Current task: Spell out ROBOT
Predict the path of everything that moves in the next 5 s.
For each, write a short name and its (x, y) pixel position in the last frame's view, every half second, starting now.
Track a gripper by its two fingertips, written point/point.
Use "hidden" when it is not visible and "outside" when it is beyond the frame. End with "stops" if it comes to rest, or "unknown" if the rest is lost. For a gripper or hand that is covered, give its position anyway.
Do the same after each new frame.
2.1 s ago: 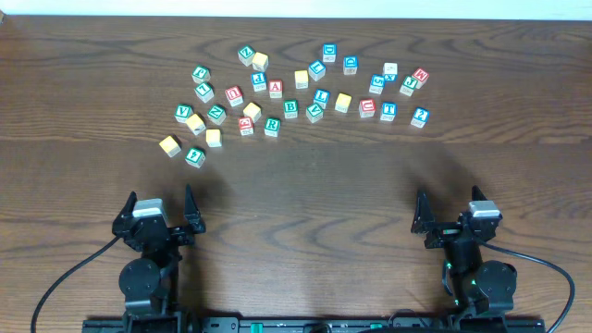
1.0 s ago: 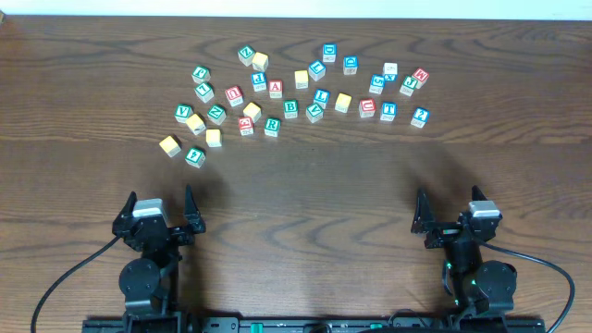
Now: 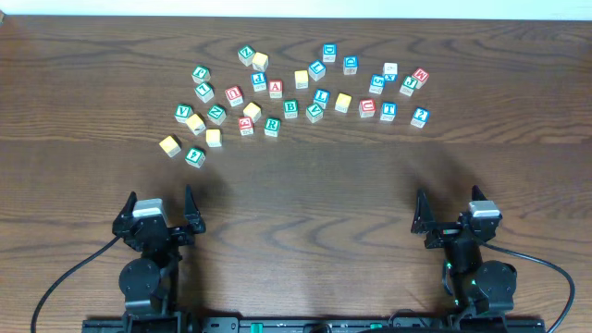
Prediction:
robot's left gripper: (137, 194)/(187, 187) (137, 194)/(187, 187) (137, 194)/(187, 187) (137, 194)/(187, 187) (137, 194)/(187, 187) (137, 194)/(187, 187) (141, 197)/(190, 190) (135, 182)/(185, 175) (137, 163)/(189, 159) (136, 131)/(189, 130) (143, 101)/(195, 100)
robot's right gripper: (421, 190)/(470, 187) (421, 190)/(470, 187) (421, 190)/(470, 187) (421, 190)/(470, 187) (421, 189)/(471, 187) (424, 188)/(473, 186) (421, 188)/(471, 185) (424, 186)/(475, 181) (424, 169)/(477, 163) (413, 135)/(463, 125) (404, 104)/(452, 95)

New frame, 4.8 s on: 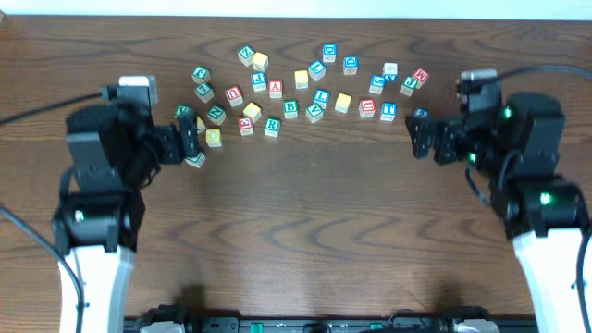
robot's left gripper: (140, 110)/(193, 110) (149, 92)/(198, 89) (153, 92)/(200, 89) (154, 93)/(203, 90) (214, 96)/(251, 96) (252, 113)/(282, 116) (254, 114)/(283, 117) (257, 119)/(284, 121) (261, 118)/(283, 121) (262, 121)/(280, 124) (265, 122)/(277, 124)
robot's right gripper: (407, 116)/(456, 107) (395, 93)/(439, 87) (387, 91)/(429, 86) (369, 80)/(404, 76) (385, 89)/(421, 91) (409, 94)/(447, 101) (410, 94)/(449, 101) stops

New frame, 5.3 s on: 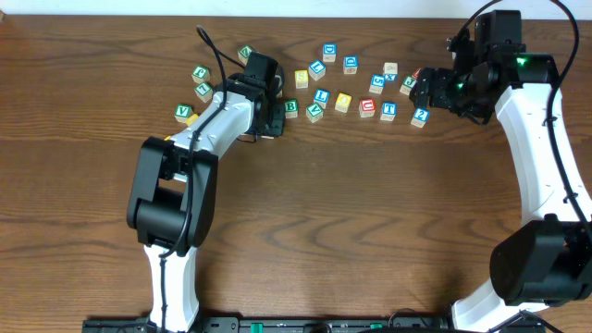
green R block: (268, 129) (283, 148) (289, 159) (285, 157) stops
robot's left gripper: (264, 124)/(275, 126) (273, 149)/(284, 149) (283, 152)/(294, 153) (279, 152)/(290, 153) (281, 150)/(292, 150) stops

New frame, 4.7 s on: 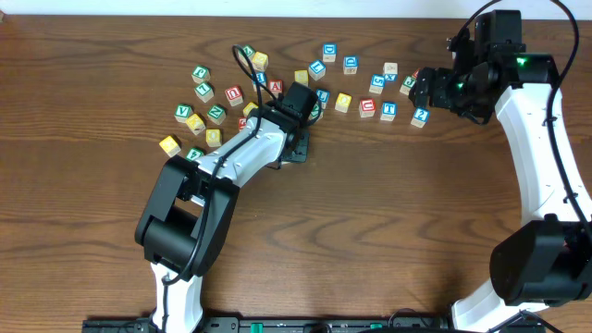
robot's left gripper: (278, 147)/(294, 150) (279, 145)/(294, 149) (278, 146)/(294, 148) (274, 155)/(291, 154) (277, 153)/(290, 153) (277, 152)/(291, 152) (279, 149)/(292, 148) (274, 153)/(297, 151) (270, 139)/(297, 138) (219, 108)/(249, 103) (192, 116)/(221, 110)

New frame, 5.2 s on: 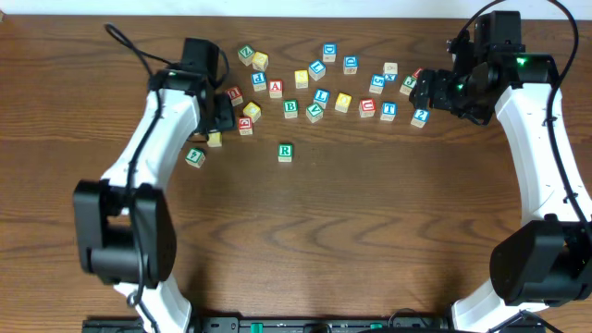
robot's left gripper: (197, 128)/(225, 123) (205, 139)/(229, 136) (209, 137)/(224, 136) (210, 136)/(222, 135) (239, 115)/(251, 115) (307, 131)/(319, 132) (309, 150)/(321, 152) (307, 152)/(319, 154) (299, 152)/(310, 153) stops

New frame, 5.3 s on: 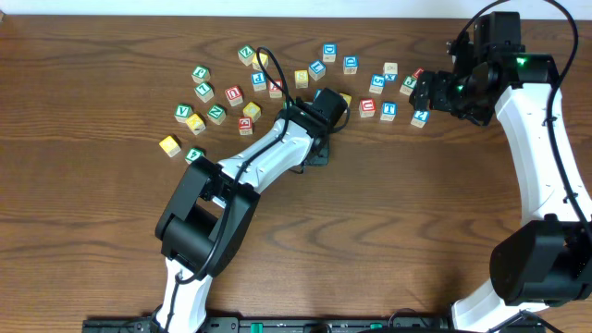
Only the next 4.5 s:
robot's left gripper: (294, 152)/(311, 153) (297, 137)/(315, 138) (256, 107)/(276, 107) (208, 101)/(227, 98) (206, 100)/(225, 96) (250, 89)/(267, 87) (281, 94)/(297, 94) (279, 96)/(296, 96) (280, 101)/(296, 101) (283, 105)/(293, 104)

